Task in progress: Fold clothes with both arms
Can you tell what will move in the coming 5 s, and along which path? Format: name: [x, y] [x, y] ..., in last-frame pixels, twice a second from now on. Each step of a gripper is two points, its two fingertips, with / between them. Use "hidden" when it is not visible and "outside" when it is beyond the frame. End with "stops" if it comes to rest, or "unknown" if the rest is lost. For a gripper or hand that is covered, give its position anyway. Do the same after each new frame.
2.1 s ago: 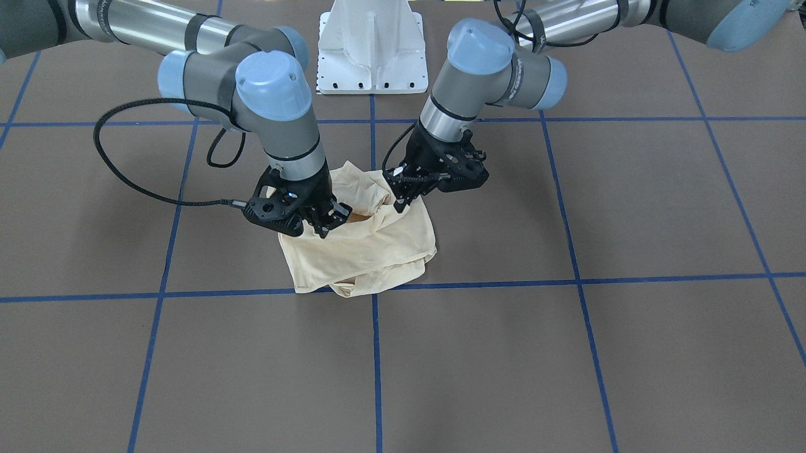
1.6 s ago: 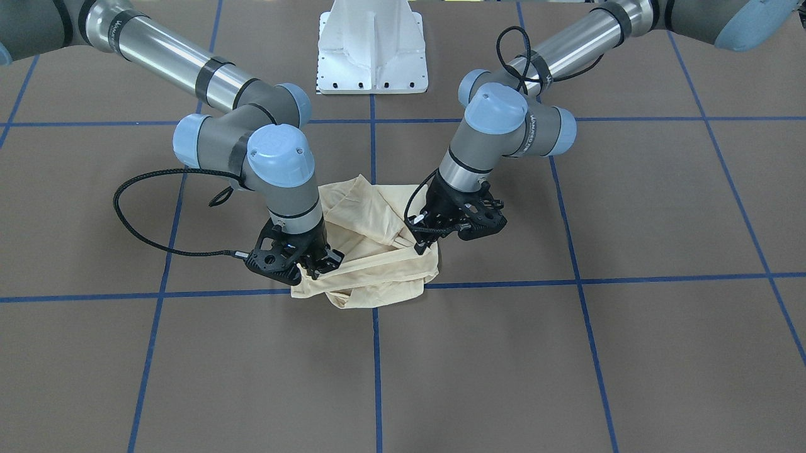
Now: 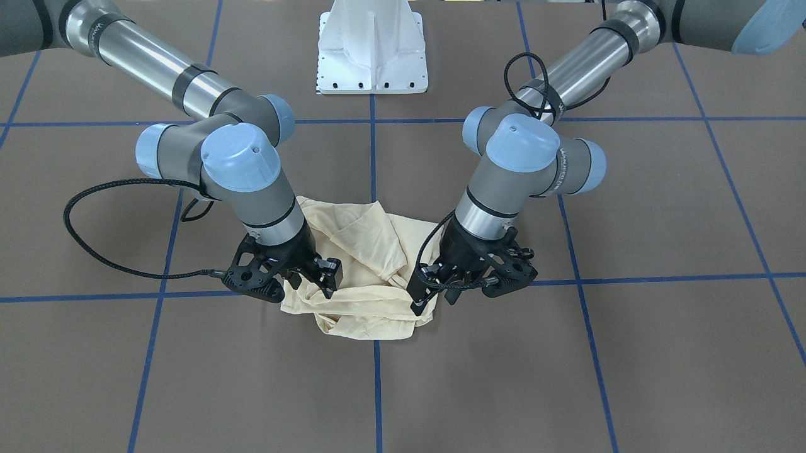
robot's left gripper: [444, 303]/[418, 311] [495, 278]/[457, 287] [518, 260]/[480, 267] [523, 259]/[486, 266] [523, 259]/[486, 266] [522, 259]/[485, 265] [521, 258]/[483, 265] [517, 258]/[479, 265] [516, 259]/[478, 265] [516, 259]/[478, 265] [528, 249]/[487, 248]
robot's right gripper: [328, 293]/[302, 286] [361, 252]/[315, 247] [398, 209]/[355, 218] [396, 208]/[361, 219] [384, 212]/[361, 220] [373, 215]/[372, 215] [369, 217]/[368, 217] [338, 256]/[337, 256] [316, 283]/[309, 284] [314, 294]/[273, 302] [275, 302]/[219, 313]

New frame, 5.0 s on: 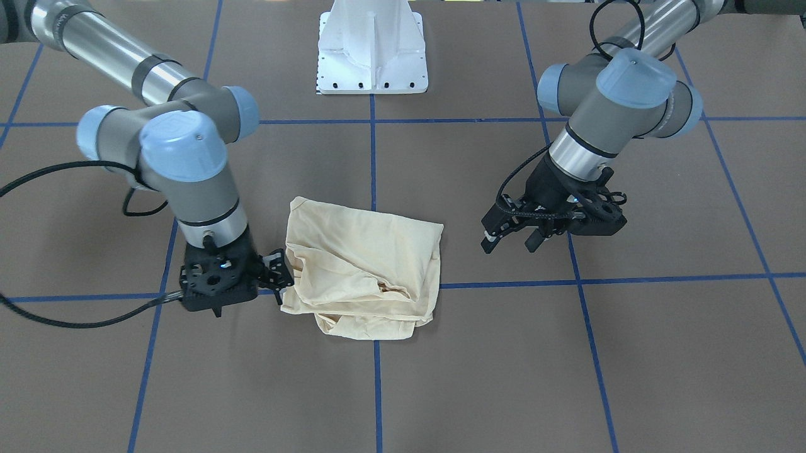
robot's left gripper: [526, 250]/[485, 251] [602, 228]/[556, 219] [775, 234]/[715, 222] outside outside outside outside stops
robot's right gripper: [281, 301]/[226, 312] [135, 303]/[67, 319] outside outside outside outside outside outside outside outside outside

